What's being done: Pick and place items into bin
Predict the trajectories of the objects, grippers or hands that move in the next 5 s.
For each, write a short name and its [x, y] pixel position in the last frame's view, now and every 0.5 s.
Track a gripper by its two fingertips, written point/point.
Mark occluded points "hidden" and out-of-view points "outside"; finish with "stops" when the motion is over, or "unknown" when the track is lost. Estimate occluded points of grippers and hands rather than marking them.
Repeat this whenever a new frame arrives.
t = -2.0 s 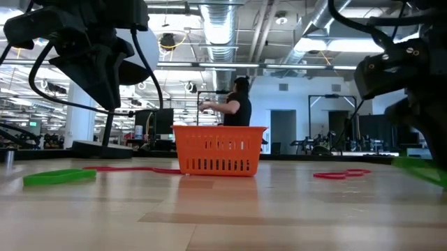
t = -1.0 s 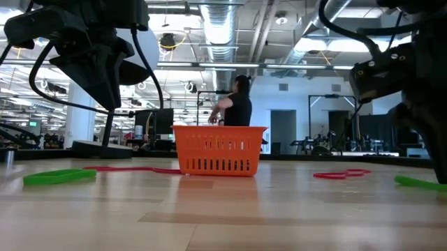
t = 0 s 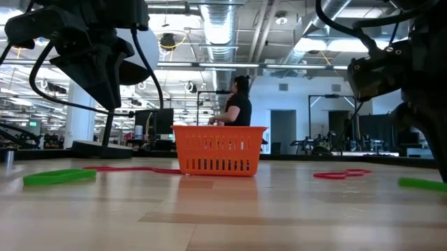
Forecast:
green rubber band: [428, 185] [428, 185] [428, 184] [413, 166] [336, 109] [264, 132] [219, 153] [218, 163] [223, 164] [236, 165] [244, 166]
green rubber band: [59, 176] [59, 176] [59, 176] [59, 176] [59, 176] [59, 176] [59, 176] [57, 176] [78, 163] [158, 122] [225, 101]
orange plastic basket: [219, 150] [219, 150] [219, 150] [219, 150] [219, 150] [219, 150] [219, 150] [219, 150] [224, 150] [238, 150] [245, 151]
robot's left gripper: [117, 106]/[111, 108] [117, 107]/[111, 108] [117, 107]/[111, 108] [118, 106]/[112, 107] [133, 99]/[130, 101] [122, 101]/[121, 104] [105, 121]/[99, 121] [89, 167]/[81, 172] [88, 177]/[87, 178] [175, 76]/[175, 76] [231, 85]/[231, 85]
robot's right gripper: outside outside outside outside [293, 79]/[293, 79] [228, 95]/[228, 95] [214, 136]/[216, 134] [212, 112]/[216, 111] [219, 117]/[222, 116] [295, 119]/[297, 117] [311, 105]/[313, 103]

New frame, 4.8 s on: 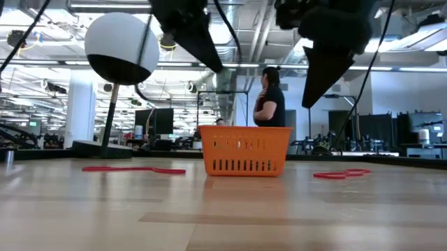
green rubber band: [223, 89] [228, 119] hidden hidden hidden hidden hidden hidden hidden hidden hidden
red rubber band: [134, 169] [134, 169] [134, 169] [134, 169] [134, 169] [136, 169] [169, 140] [222, 106] [239, 125] [242, 117] [245, 110]
orange plastic basket: [245, 151] [245, 151] [245, 151] [245, 151] [245, 151] [245, 151] [245, 151] [245, 151] [246, 151] [250, 151] [255, 151]
robot's left gripper: [219, 70]/[219, 70] [233, 98]/[233, 98] [222, 111]/[222, 112] [152, 138]/[146, 138] [154, 162]/[149, 163] [153, 171]/[151, 172] [185, 120]/[185, 120] [246, 58]/[246, 58] [254, 94]/[254, 94] [264, 72]/[264, 72] [252, 72]/[252, 72]
robot's right gripper: [306, 106]/[308, 104] [306, 100]/[308, 98] [299, 99]/[302, 98] [296, 98]/[298, 97] stops

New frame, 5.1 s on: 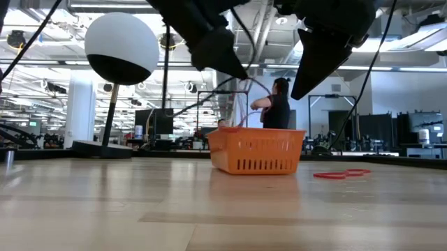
red rubber band: [246, 108] [240, 84] [251, 99] [242, 122] [241, 141] [250, 151] hidden hidden hidden hidden hidden
robot's left gripper: [246, 76]/[246, 76] [235, 37]/[235, 37] [236, 62]/[236, 62] [235, 95]/[235, 95] [230, 109]/[230, 109] [232, 104]/[234, 104] [207, 57]/[208, 55] [170, 55]/[170, 54] [162, 71]/[162, 70] stops
robot's right gripper: [295, 97]/[298, 96] [295, 98]/[298, 97] [295, 97]/[297, 96] [286, 95]/[289, 95] [258, 96]/[265, 99] [328, 122]/[330, 120] [368, 165]/[364, 160] [359, 175]/[354, 171] [357, 180]/[351, 177] [357, 167]/[351, 164] [366, 182]/[361, 181]

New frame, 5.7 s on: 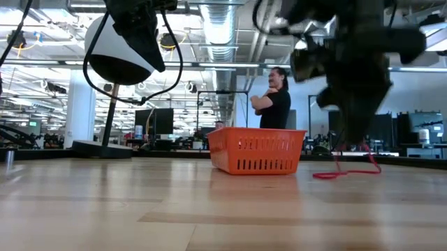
red rubber band: [347, 165] [297, 135] [262, 118] [251, 119] [246, 123] [248, 132] [251, 140] [253, 146] [254, 150] [254, 153] hidden
robot's left gripper: [163, 70]/[162, 69] [164, 70]/[164, 69] [163, 67]/[163, 67] [160, 70]/[161, 70] [131, 82]/[124, 78] outside outside outside outside [31, 117]/[30, 117] [204, 56]/[204, 56]
robot's right gripper: [353, 146]/[353, 146] [268, 73]/[268, 73] [241, 90]/[241, 90] [242, 90]/[242, 90] [252, 103]/[253, 104] [248, 125]/[251, 125] [250, 131]/[253, 130] [251, 131]/[253, 130] [251, 131]/[254, 130] [261, 131]/[263, 130] [335, 101]/[333, 97]

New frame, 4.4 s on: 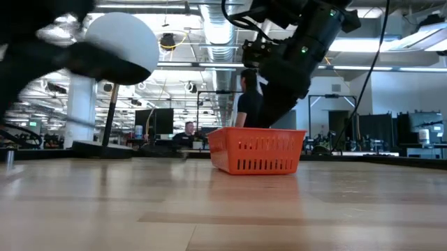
red rubber band: hidden hidden [228, 119] [261, 116] [247, 135] [251, 149] hidden hidden hidden hidden hidden
robot's left gripper: outside [182, 52]/[182, 52] [246, 88]/[246, 88] [272, 85]/[272, 85] [248, 115]/[248, 115] [251, 129]/[249, 131] [237, 114]/[232, 119] [224, 72]/[218, 73] [204, 64]/[201, 62] [197, 59]/[194, 57] [196, 59]/[194, 56]
robot's right gripper: [255, 133]/[257, 132] [317, 111]/[316, 108] [414, 63]/[412, 62] outside outside outside outside outside outside outside outside

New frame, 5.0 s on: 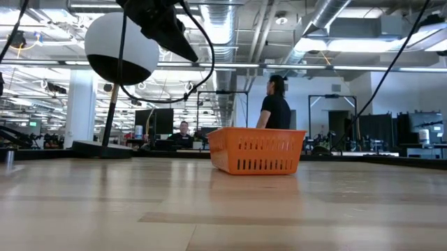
red rubber band: hidden hidden hidden [325, 92] [247, 100] [251, 105] [253, 129] [254, 148] stops
robot's left gripper: [196, 59]/[194, 56] [197, 58]/[194, 55] [197, 58]/[194, 55] [197, 59]/[194, 55] [196, 60]/[195, 58] [179, 74]/[181, 73] [179, 72]/[182, 71] [132, 26]/[134, 19] [126, 30]/[118, 16] [111, 28]/[102, 14] [114, 35]/[106, 22]
robot's right gripper: outside outside outside [345, 56]/[345, 56] [262, 66]/[262, 66] [257, 85]/[257, 86] [268, 100]/[269, 100] [329, 33]/[327, 36] [344, 21]/[339, 27] [370, 25]/[363, 33] [374, 30]/[367, 37]

